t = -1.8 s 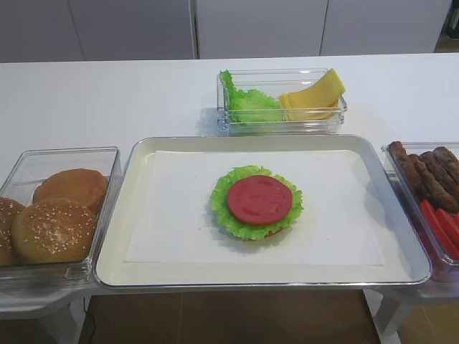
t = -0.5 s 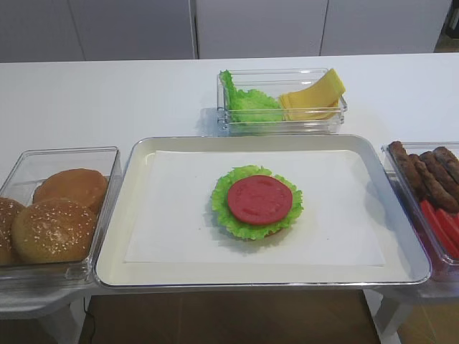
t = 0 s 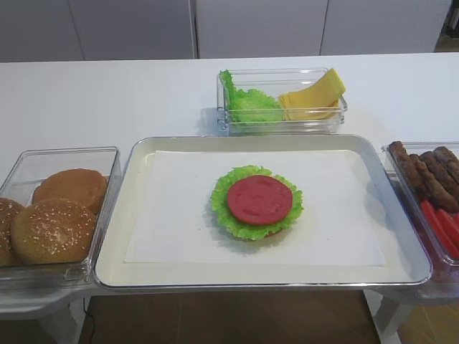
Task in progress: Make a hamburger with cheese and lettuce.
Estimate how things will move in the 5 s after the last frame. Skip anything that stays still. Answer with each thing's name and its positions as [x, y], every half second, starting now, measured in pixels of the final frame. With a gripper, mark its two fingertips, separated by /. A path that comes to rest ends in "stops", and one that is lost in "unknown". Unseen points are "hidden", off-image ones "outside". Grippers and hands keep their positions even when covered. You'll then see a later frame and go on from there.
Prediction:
brown meat patty: [407, 172] [407, 172] [407, 172] [407, 172] [407, 172] [408, 166] [411, 144] [414, 122] [394, 107] [315, 138] [281, 161]
robot's right gripper: outside outside outside [392, 99]/[432, 98] [376, 151]/[407, 146] [382, 159]/[407, 154] [391, 157]/[401, 155] [396, 129]/[407, 127] [392, 79]/[403, 77] [286, 125]/[295, 122] [263, 145]/[271, 140]

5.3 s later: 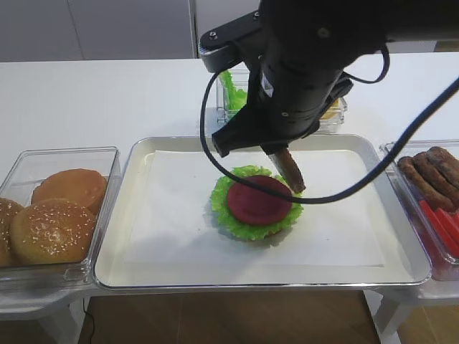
brown meat patty: [284, 163] [285, 172] [284, 173] [283, 158] [278, 168] [276, 173] [273, 174] [268, 178] [265, 181] [255, 194] [251, 200]
robot's right gripper: [266, 146]/[275, 142] [265, 156]/[274, 151] [265, 157]/[274, 152] [263, 138]/[272, 134] [261, 149]/[270, 145] [259, 156]/[268, 152] [253, 159]/[272, 150] [242, 165]/[275, 152] [237, 168]/[278, 151] [232, 170]/[279, 151] [247, 153]/[286, 137]

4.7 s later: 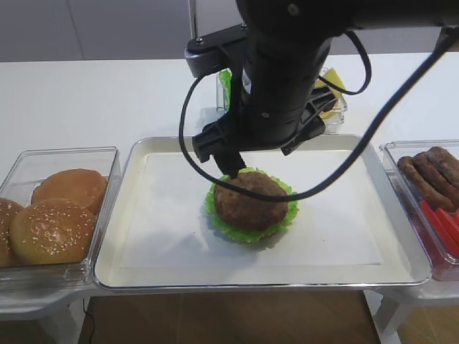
robot's right gripper: [232, 170]/[277, 150] [279, 137]/[317, 127] [371, 102]/[410, 101] [455, 126]/outside outside outside stops

